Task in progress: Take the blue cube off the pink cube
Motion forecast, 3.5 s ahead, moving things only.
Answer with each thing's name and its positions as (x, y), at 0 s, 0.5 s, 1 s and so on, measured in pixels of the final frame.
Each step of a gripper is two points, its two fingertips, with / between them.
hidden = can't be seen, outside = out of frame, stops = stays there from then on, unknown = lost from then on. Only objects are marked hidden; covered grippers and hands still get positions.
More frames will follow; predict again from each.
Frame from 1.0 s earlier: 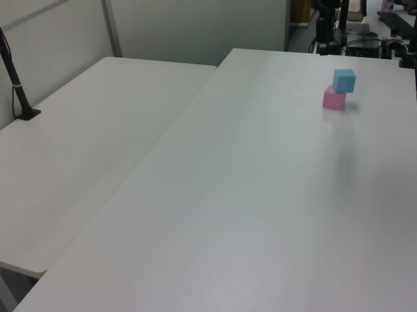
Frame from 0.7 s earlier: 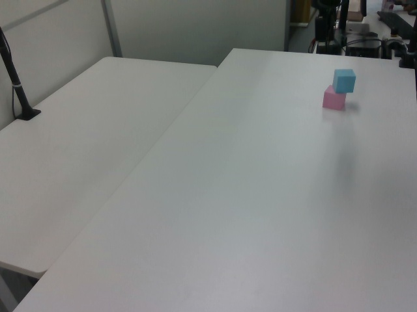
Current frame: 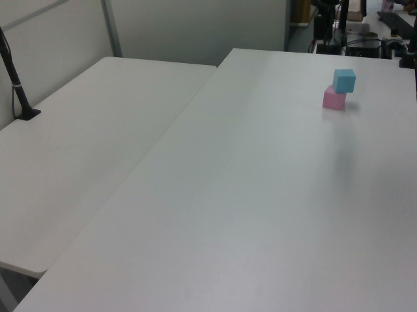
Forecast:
blue cube: (344, 81) (344, 81) (344, 81) (344, 81) (344, 80) (342, 77) (324, 110) (325, 136)
gripper: (328, 39)/(322, 51) (339, 31)/(340, 42) (342, 52)/(345, 64) (344, 63)/(350, 75) (341, 73)/(345, 83) (341, 72)/(344, 78) (320, 102)/(319, 110) (323, 129)/(324, 139)

